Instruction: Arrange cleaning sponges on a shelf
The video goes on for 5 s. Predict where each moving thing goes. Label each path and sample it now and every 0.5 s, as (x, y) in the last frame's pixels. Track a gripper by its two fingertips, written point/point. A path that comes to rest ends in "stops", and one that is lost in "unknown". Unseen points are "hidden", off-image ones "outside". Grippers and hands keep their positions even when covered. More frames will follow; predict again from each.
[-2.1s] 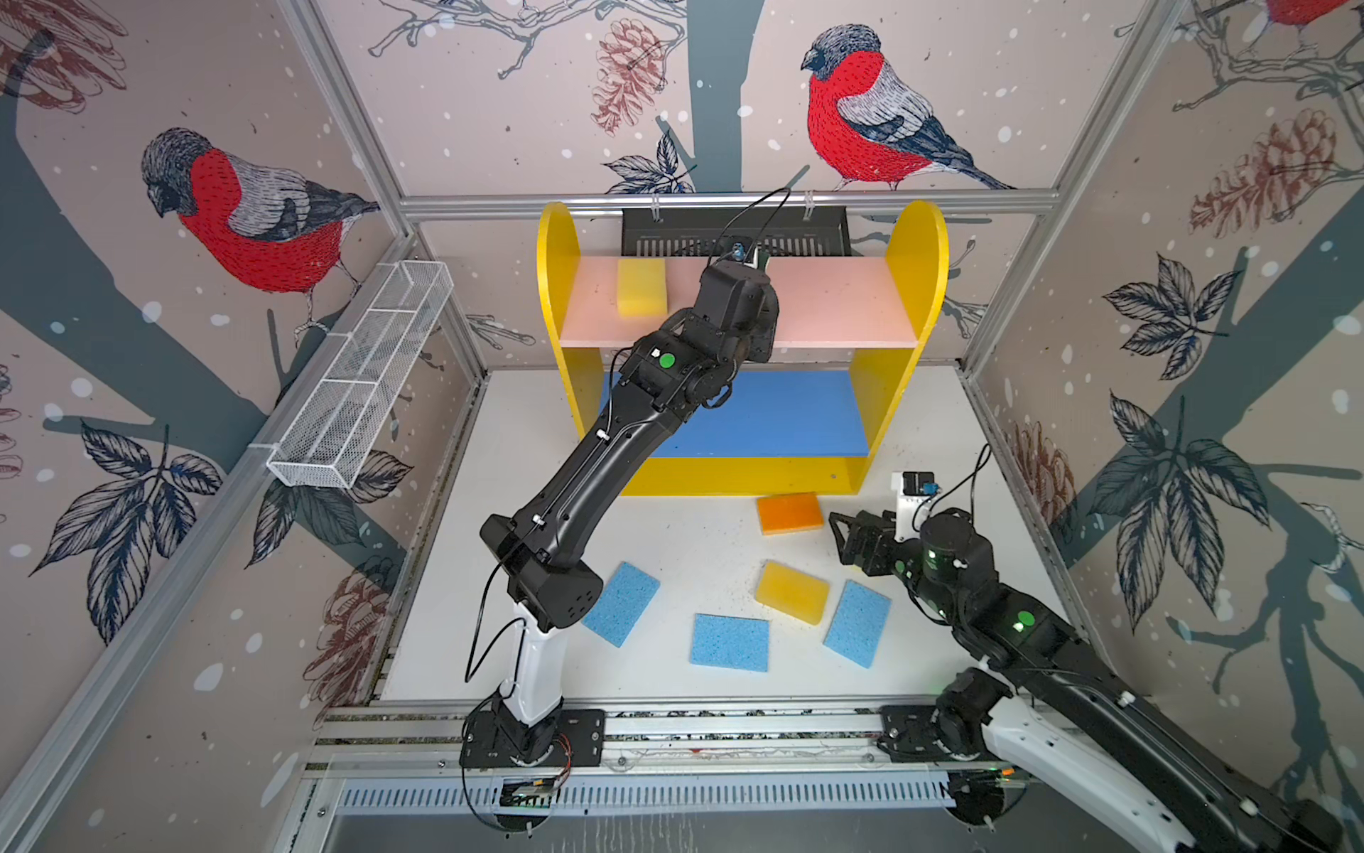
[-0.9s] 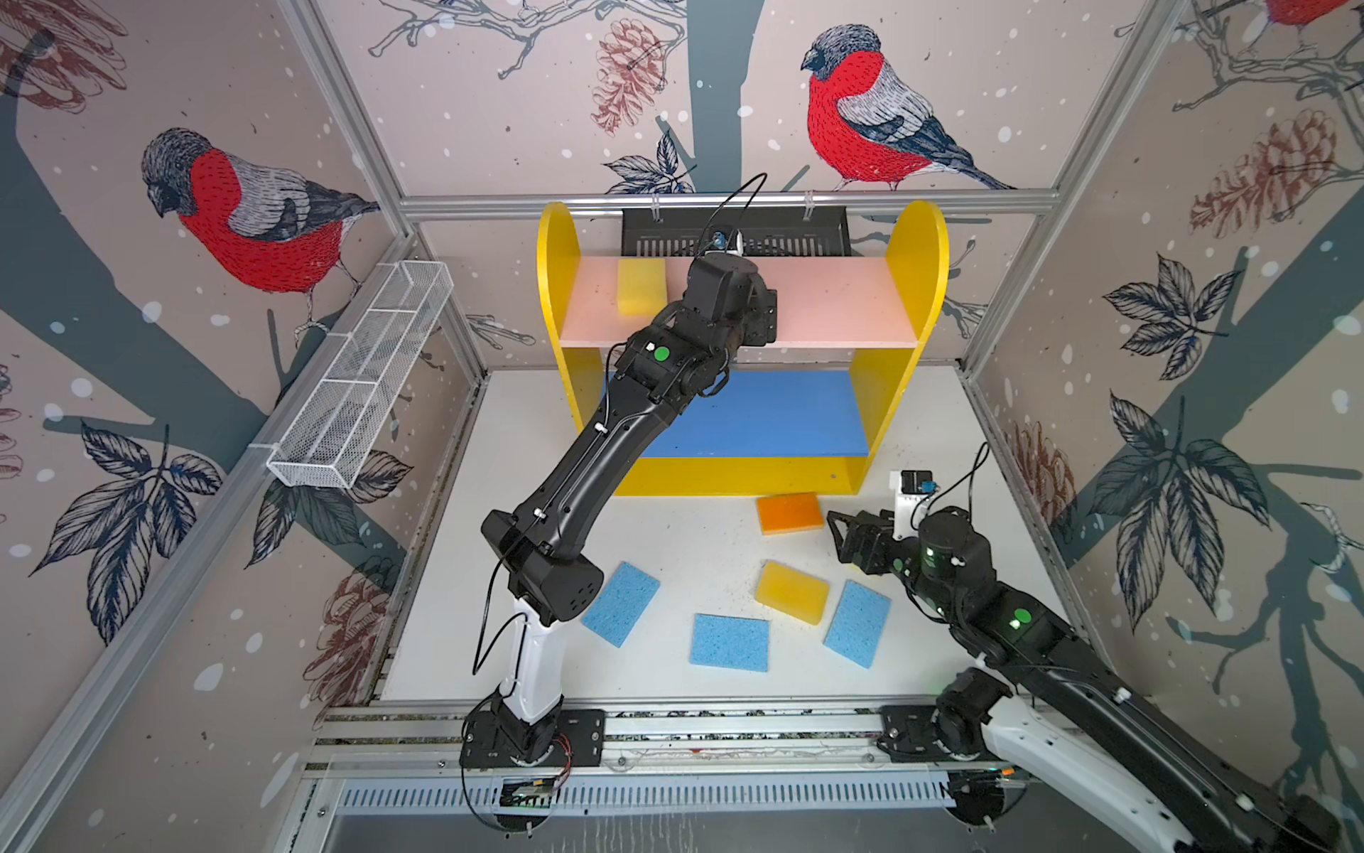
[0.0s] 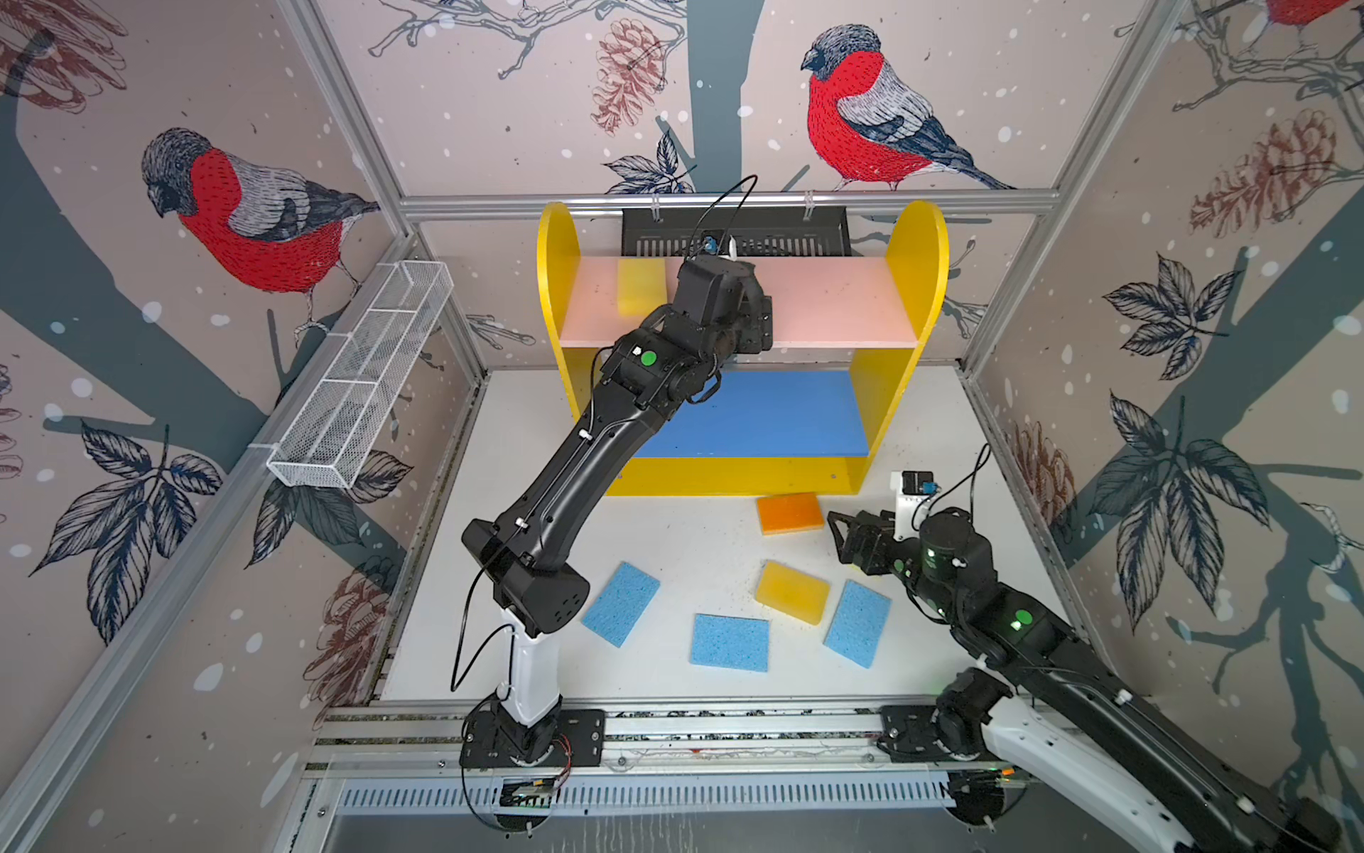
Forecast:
robot's left gripper: (714, 307)/(764, 306) (707, 320)/(751, 321) (711, 321)/(743, 323) (711, 312)/(738, 314) (704, 322)/(733, 325) (684, 334)/(717, 339) (633, 405)/(668, 409) (618, 465)/(654, 467) (621, 490)/(656, 492) (610, 489)/(643, 486) (612, 488)/(643, 485)
robot's right gripper: (829, 514)/(879, 514) (830, 514)/(879, 513) (828, 514)/(878, 513) (828, 514)/(878, 514) (827, 513)/(877, 513) (830, 504)/(881, 505) (839, 491)/(894, 494) (873, 483)/(927, 506) (889, 498)/(935, 531) (885, 491)/(930, 527) (905, 491)/(947, 529)

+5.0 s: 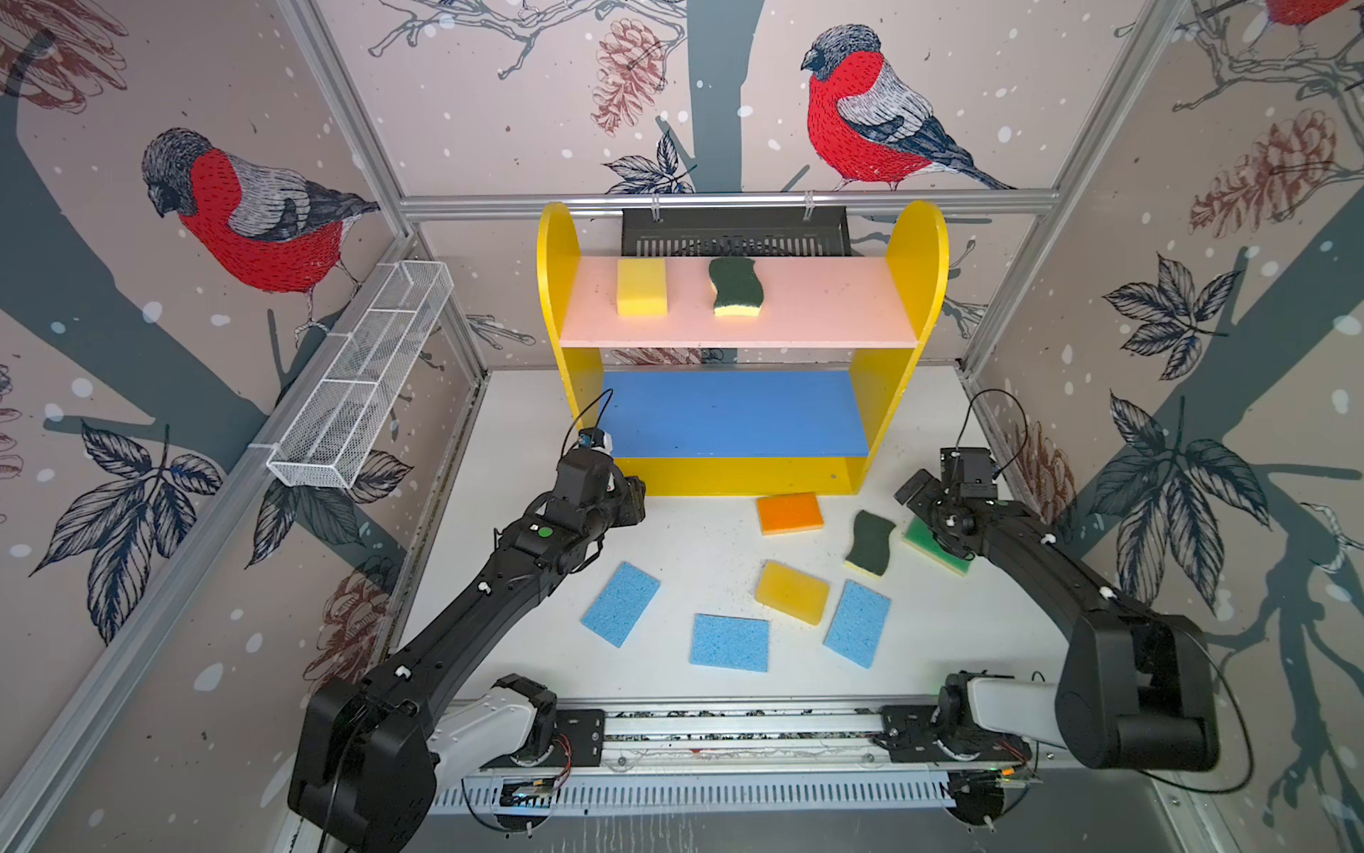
bright green rectangular sponge: (938, 544) (938, 544) (938, 544) (933, 549) (926, 557) (908, 573) (887, 580) (887, 582) (884, 582) (887, 573) (900, 558)
dark green wavy sponge: (870, 542) (870, 542) (870, 542) (870, 542) (870, 542) (854, 544) (831, 544) stops
robot's right gripper: (907, 491)/(949, 530) (940, 499)/(977, 536) (952, 506)/(973, 524) (953, 516)/(967, 525) (940, 533)/(954, 542) (912, 550)/(927, 561) (880, 537)/(907, 552) (861, 542)/(884, 549) (867, 556)/(879, 560) (869, 556)/(877, 561) (903, 526)/(911, 532)

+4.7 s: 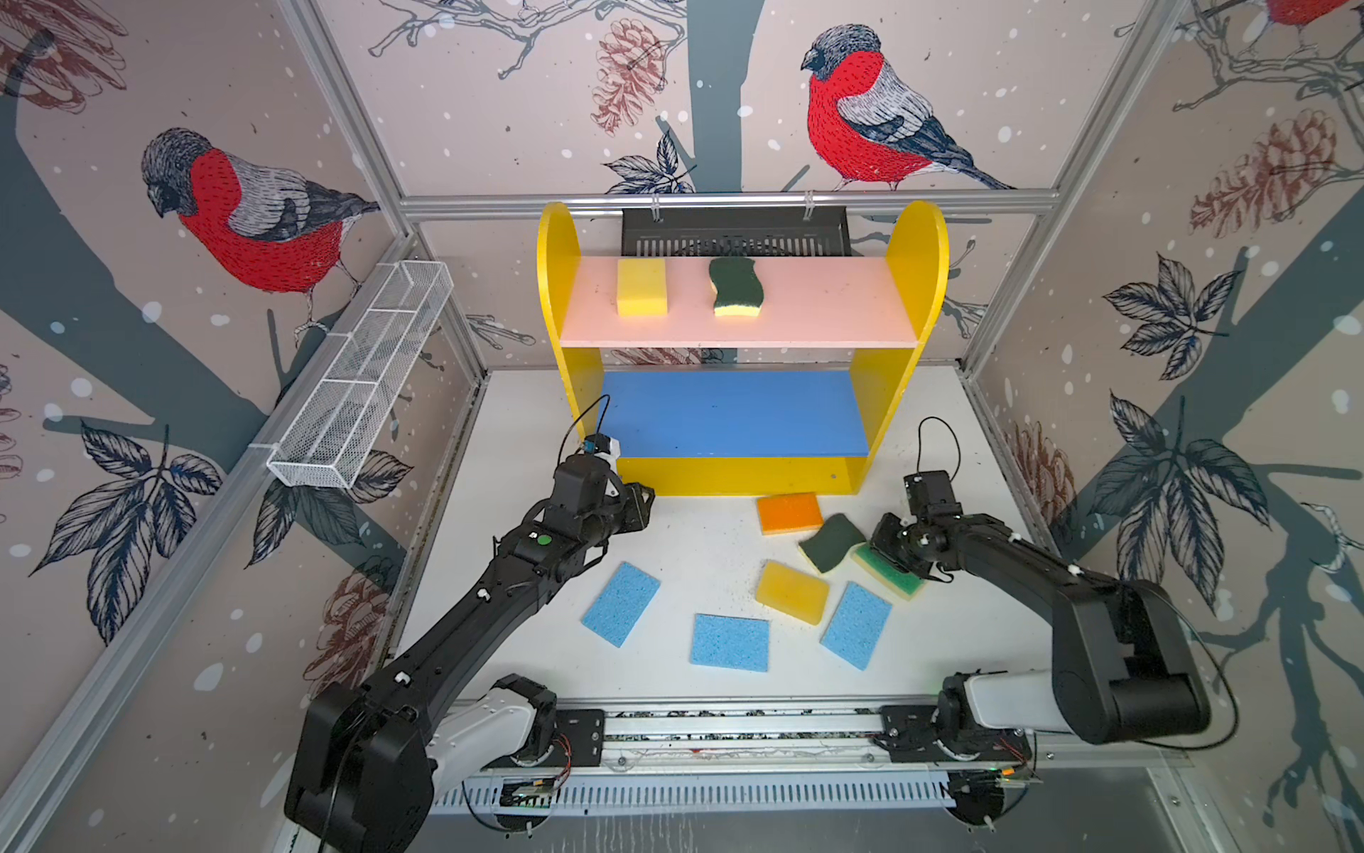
robot's right gripper: (874, 546)/(882, 551) (922, 528)/(930, 535) (944, 529)/(959, 542) (937, 549)/(949, 561) (920, 561)/(934, 574) (899, 536)/(931, 567) (872, 541)/(910, 577) (865, 539)/(903, 576) (870, 534)/(906, 568) (874, 547)/(911, 576) (878, 551)/(921, 578)

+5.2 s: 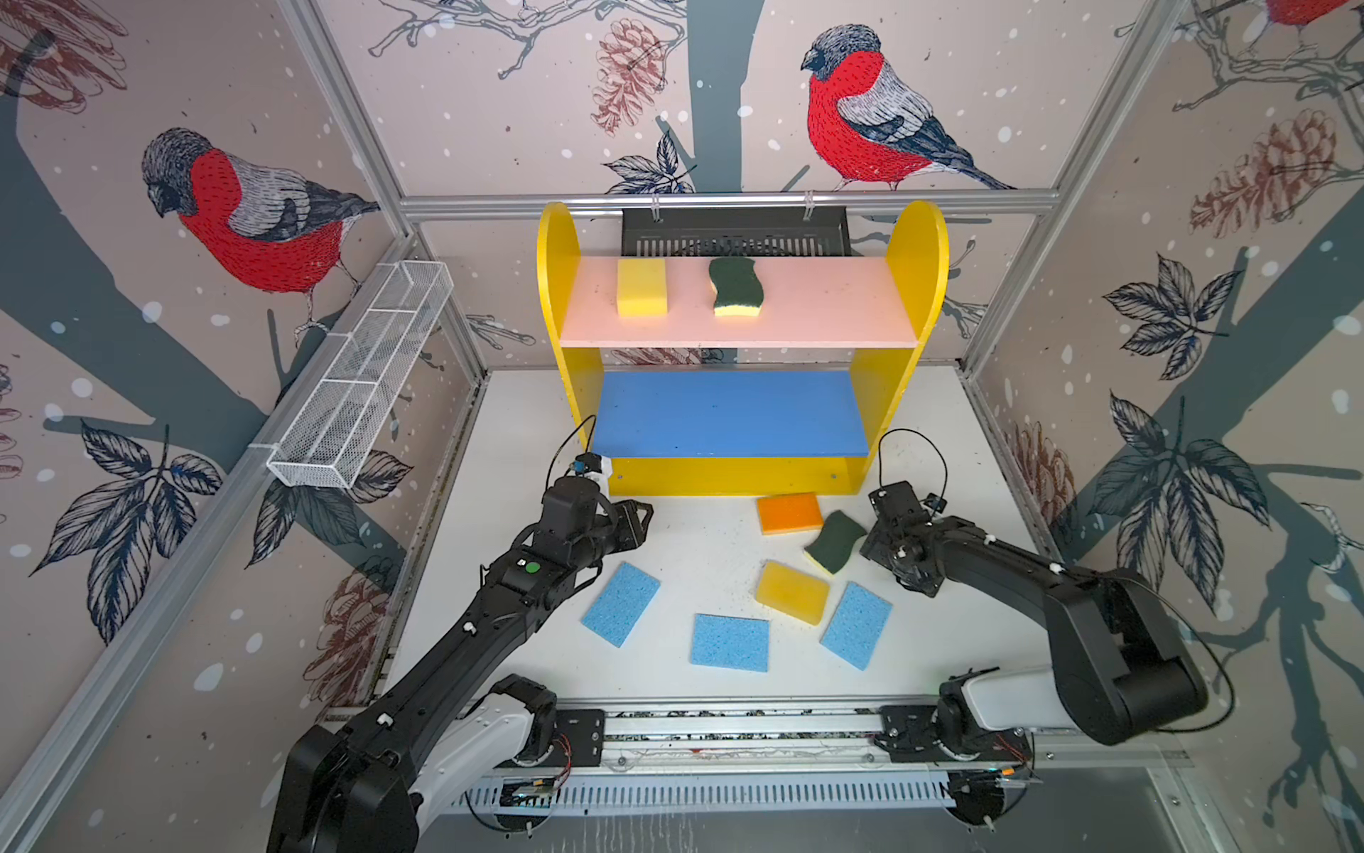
bright green rectangular sponge: hidden hidden hidden hidden (893, 469) (866, 418) (858, 339) (836, 278) stops
robot's left gripper: (633, 512)/(652, 508) (634, 515)/(651, 510) (634, 515)/(651, 510) (635, 494)/(652, 490) (632, 484)/(650, 481) (615, 468)/(634, 465) (609, 451)/(630, 449) (604, 444)/(627, 442) stops
robot's right gripper: (876, 549)/(921, 576) (874, 544)/(915, 564) (881, 545)/(908, 558) (881, 539)/(906, 550) (867, 498)/(896, 507) (839, 452)/(871, 456) (830, 377)/(868, 376) (814, 307)/(851, 304) (828, 297)/(868, 296) (820, 303)/(860, 300) (819, 303)/(862, 301)

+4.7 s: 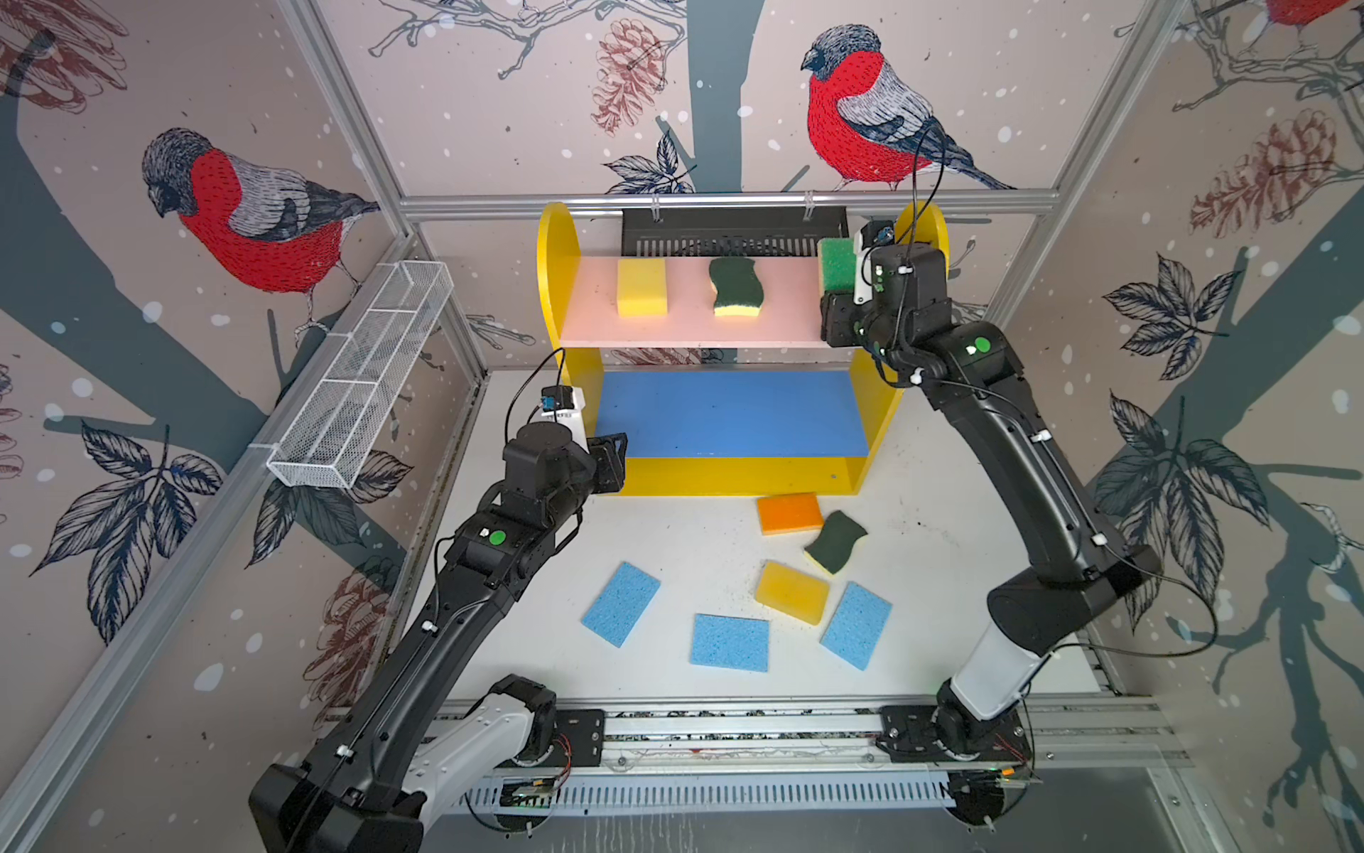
robot's left gripper: (602, 439)/(625, 436) (604, 442)/(626, 440) (605, 442)/(627, 440) (606, 443)/(629, 440) (610, 444)/(632, 441) (606, 460)/(636, 456) (629, 520)/(662, 517) (615, 571)/(648, 564) (686, 565)/(715, 568) (755, 567)/(781, 575) (767, 579)/(778, 583)
robot's right gripper: (820, 302)/(861, 300) (816, 302)/(859, 301) (814, 300)/(859, 299) (811, 297)/(861, 296) (795, 294)/(858, 290) (809, 336)/(875, 329) (842, 429)/(900, 434) (842, 478)/(894, 487) (843, 505)/(890, 520) (850, 513)/(896, 529) (854, 518)/(900, 535)

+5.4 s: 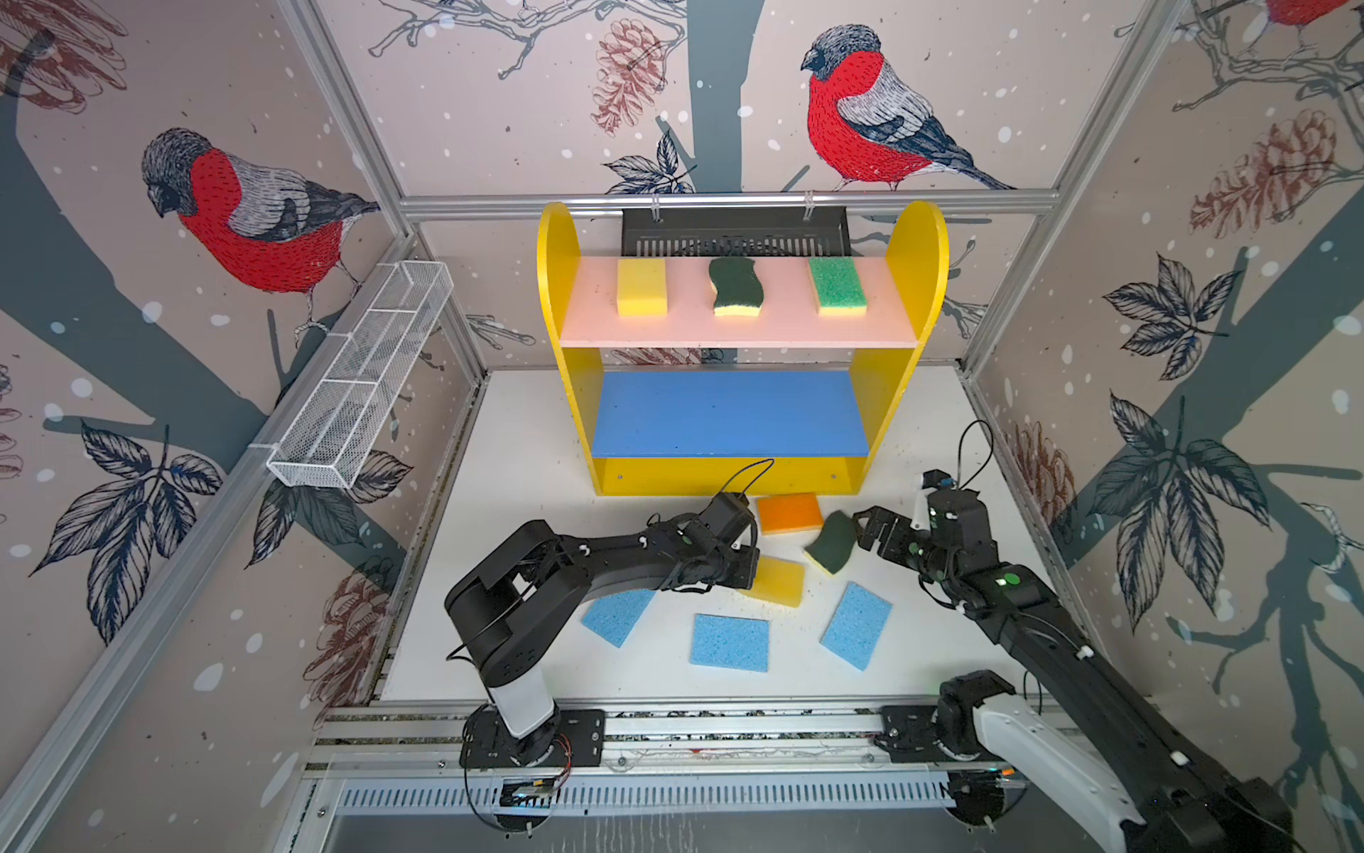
yellow sponge: (771, 578) (740, 566) (721, 564) (728, 560) (752, 554) stops
robot's left gripper: (750, 570)/(751, 570) (691, 560)/(692, 560) (672, 565)/(681, 560) (713, 569)/(732, 561) (725, 562)/(764, 574) (705, 556)/(747, 586) (717, 552)/(756, 585) (723, 559)/(759, 589) stops

